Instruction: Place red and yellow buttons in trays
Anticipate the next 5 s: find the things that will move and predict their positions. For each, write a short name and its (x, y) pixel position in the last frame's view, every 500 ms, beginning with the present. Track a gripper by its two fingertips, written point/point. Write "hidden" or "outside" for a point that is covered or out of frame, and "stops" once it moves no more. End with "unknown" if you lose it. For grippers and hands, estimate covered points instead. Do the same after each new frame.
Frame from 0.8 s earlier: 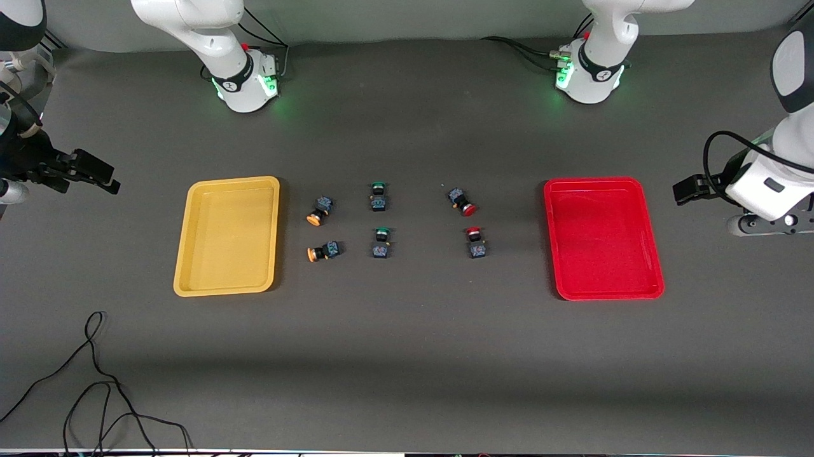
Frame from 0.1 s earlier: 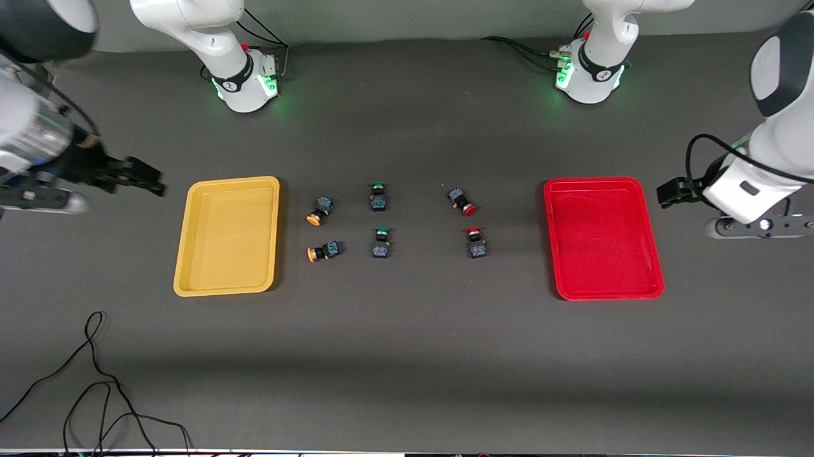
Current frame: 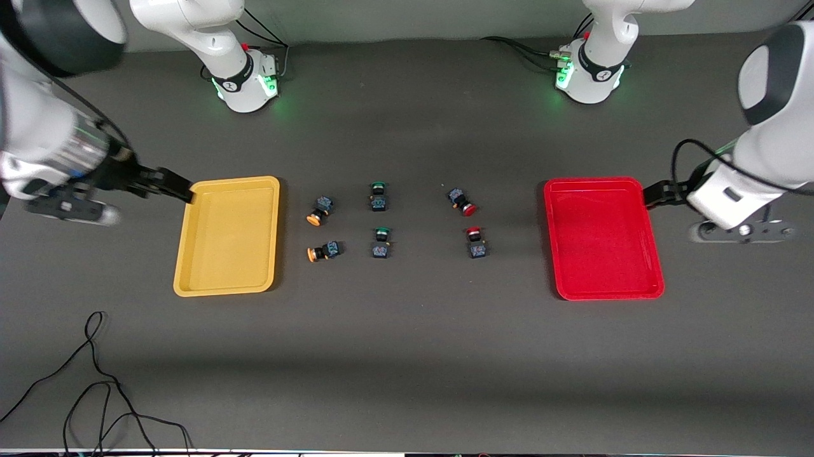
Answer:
yellow push button: (319, 211) (319, 211) (319, 211) (319, 211) (319, 211) (286, 210) (245, 210) (207, 210) (222, 214) (228, 216) hidden
red push button: (462, 202) (462, 202) (462, 202) (462, 202) (462, 202) (502, 203) (551, 205) (598, 207) (594, 210) hidden (593, 211)
robot's left gripper: (649, 205)/(698, 204) (544, 215)/(585, 208) (476, 212)/(509, 203) (459, 215)/(486, 205) (455, 207)/(469, 202) (482, 212)/(497, 206) (591, 222)/(607, 217) (588, 213)/(602, 210) (591, 212)/(623, 203) (547, 217)/(583, 204) (458, 247)/(491, 238)
robot's right gripper: (152, 194)/(193, 200) (259, 204)/(294, 215) (295, 200)/(325, 211) (307, 205)/(334, 216) (311, 207)/(330, 216) (296, 211)/(308, 217) (199, 215)/(211, 220) (203, 211)/(215, 216) (216, 210)/(232, 218) (205, 216)/(232, 229) (253, 231)/(276, 255)

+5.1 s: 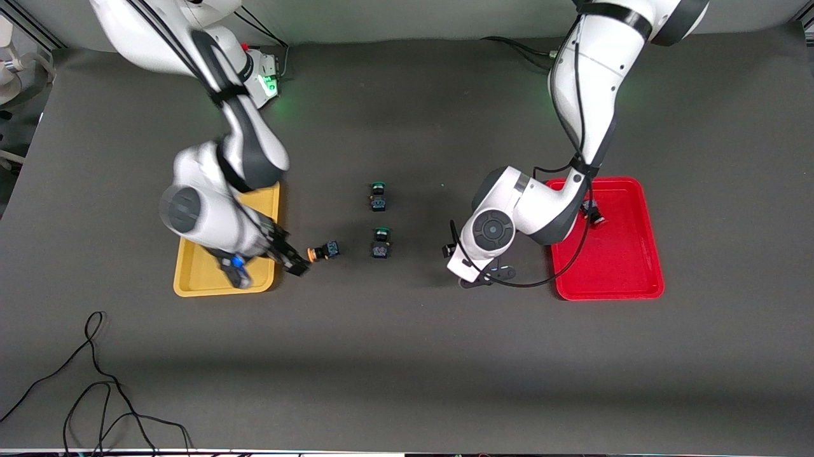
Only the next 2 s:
yellow push button: (324, 251) (311, 253) (298, 254) (280, 254) (245, 250)
red push button: hidden hidden hidden (544, 237) (605, 245)
robot's left gripper: (456, 252)/(488, 244) (457, 255)/(488, 249) (470, 252)/(484, 250) (552, 243)/(568, 239) (600, 250)/(615, 248)
robot's right gripper: (286, 237)/(305, 264) (329, 245)/(343, 272) (329, 252)/(339, 270) (260, 249)/(270, 261) (231, 239)/(245, 253)

